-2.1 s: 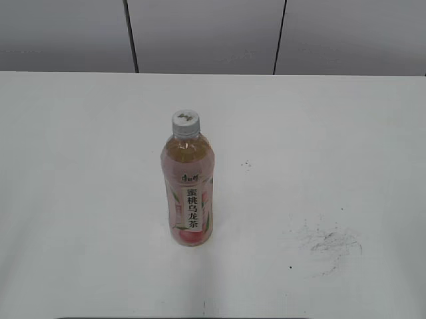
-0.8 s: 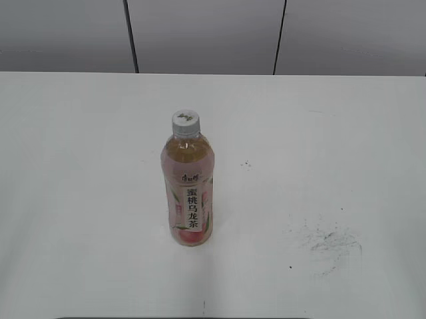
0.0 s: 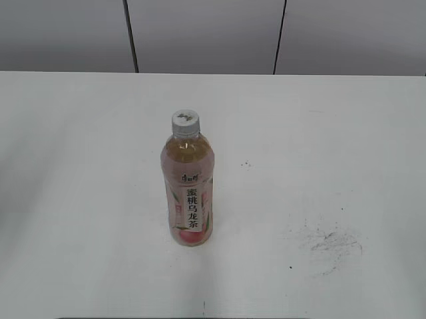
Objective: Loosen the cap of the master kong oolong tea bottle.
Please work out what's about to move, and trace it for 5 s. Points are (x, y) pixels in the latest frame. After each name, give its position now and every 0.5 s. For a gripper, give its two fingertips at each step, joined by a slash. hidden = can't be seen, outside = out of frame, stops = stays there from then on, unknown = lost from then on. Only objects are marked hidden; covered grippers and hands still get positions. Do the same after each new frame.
robot's left gripper: outside outside/(29, 25) (69, 77)/(100, 85) (97, 163)/(124, 189) (130, 143)/(152, 170) (183, 129)/(201, 158) (207, 144)/(225, 169) (208, 148)/(222, 167) stops

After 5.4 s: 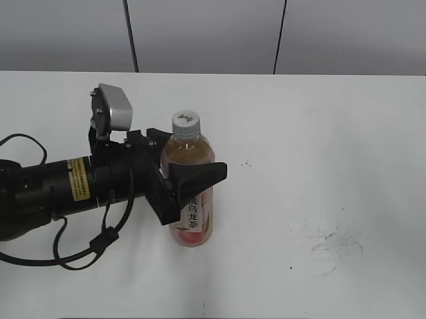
robot's right gripper: outside (332, 58)/(365, 43) (208, 49)/(251, 42) (178, 100)/(220, 93) (168, 118)/(210, 111) (163, 128)/(203, 112) (176, 128)/(200, 118) (178, 128)/(197, 118) (182, 132)/(192, 115) (190, 132)/(184, 113) (191, 133)/(170, 120)

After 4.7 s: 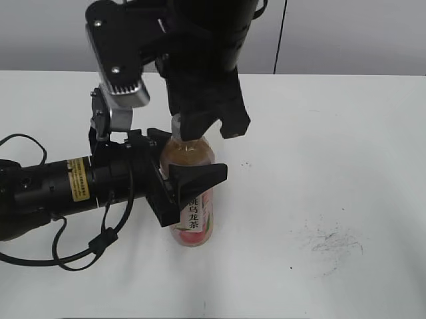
robot's right gripper: (191, 132)/(179, 114) (191, 131)/(167, 123) (189, 149)/(171, 105) (168, 133)/(204, 111) (171, 127)/(198, 119) (175, 132)/(189, 118) (187, 135)/(173, 118) (192, 128)/(167, 126) (194, 133)/(161, 123) (192, 142)/(183, 102) (168, 135)/(203, 110)

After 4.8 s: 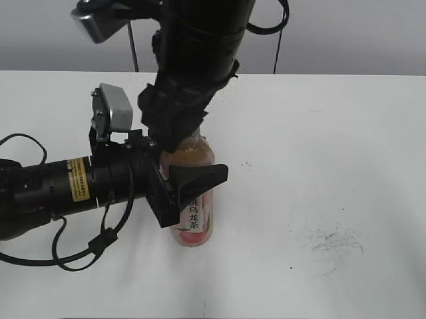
robot's right gripper: (170, 142)/(192, 109) (168, 130)/(209, 111) (162, 131)/(201, 118) (160, 132)/(197, 121) (176, 134)/(206, 124) (180, 131)/(201, 122) (187, 138)/(188, 119) (191, 137)/(167, 126) (189, 127)/(166, 133) (188, 128)/(164, 133) (189, 132)/(147, 136)

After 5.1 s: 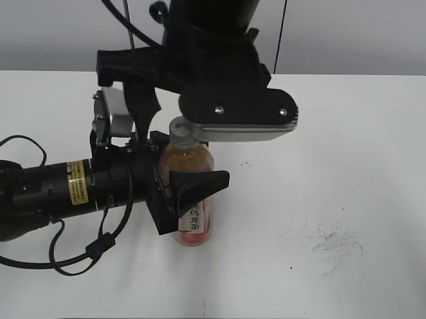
robot's right gripper: (190, 135)/(138, 137) (185, 150)/(147, 127) (187, 146)/(178, 113) (169, 142)/(195, 119) (165, 135)/(201, 123) (174, 135)/(193, 124) (187, 140)/(179, 120) (193, 135)/(168, 129) (191, 132)/(165, 134) (197, 143)/(147, 127) (183, 144)/(178, 103)

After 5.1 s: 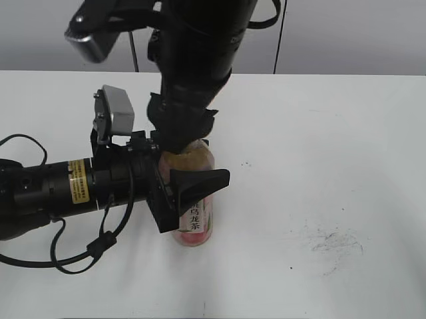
white bottle cap: hidden (185, 128) (185, 128) (186, 128) (185, 129) (185, 128) (183, 125) (180, 116) hidden (329, 110) (344, 209)
robot's right gripper: (173, 144)/(182, 105) (161, 137)/(198, 120) (172, 134)/(193, 124) (182, 140)/(182, 120) (191, 141)/(169, 127) (191, 134)/(165, 134) (188, 125)/(164, 129) (191, 107)/(165, 107) (250, 81)/(232, 68) (320, 121)/(330, 112) (337, 230)/(351, 223)

